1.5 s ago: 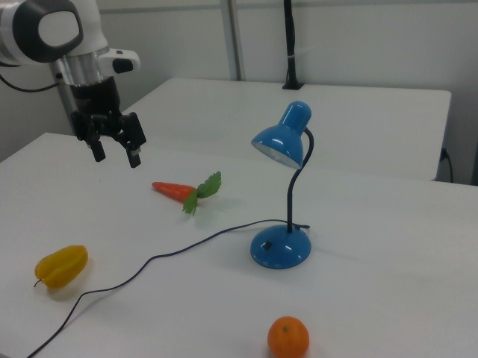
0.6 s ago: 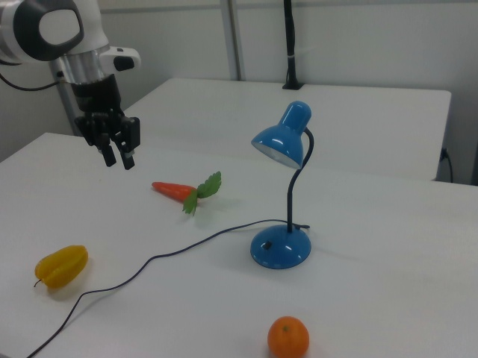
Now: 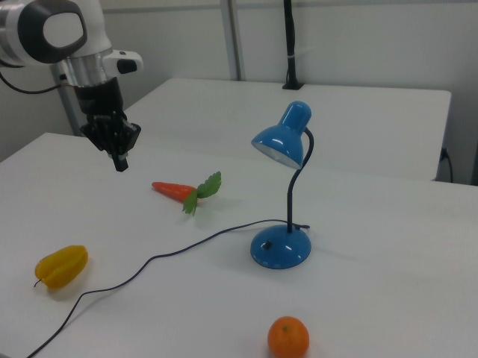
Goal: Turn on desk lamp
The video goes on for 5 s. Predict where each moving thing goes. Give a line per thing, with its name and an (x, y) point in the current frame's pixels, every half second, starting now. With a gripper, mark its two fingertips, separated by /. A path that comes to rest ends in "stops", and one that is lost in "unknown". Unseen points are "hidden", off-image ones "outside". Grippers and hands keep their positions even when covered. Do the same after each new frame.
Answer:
black two-finger gripper: (119, 170)/(123, 169) (151, 197)/(154, 196) (182, 223)/(185, 222) (212, 245)/(215, 244) (231, 245)/(234, 243) (250, 244)/(253, 242) (266, 244)/(269, 241) (268, 243)/(271, 241) stops

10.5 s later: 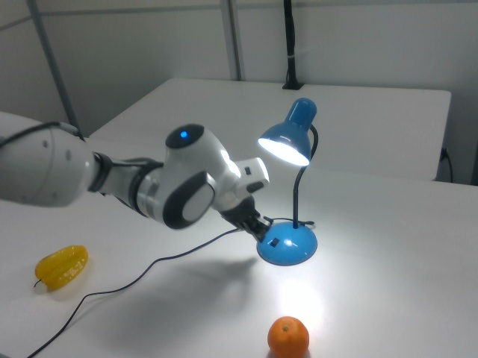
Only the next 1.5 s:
black two-finger gripper: (260, 240)/(263, 238) (197, 210)/(200, 208) (133, 179)/(137, 178) (107, 170)/(135, 172)

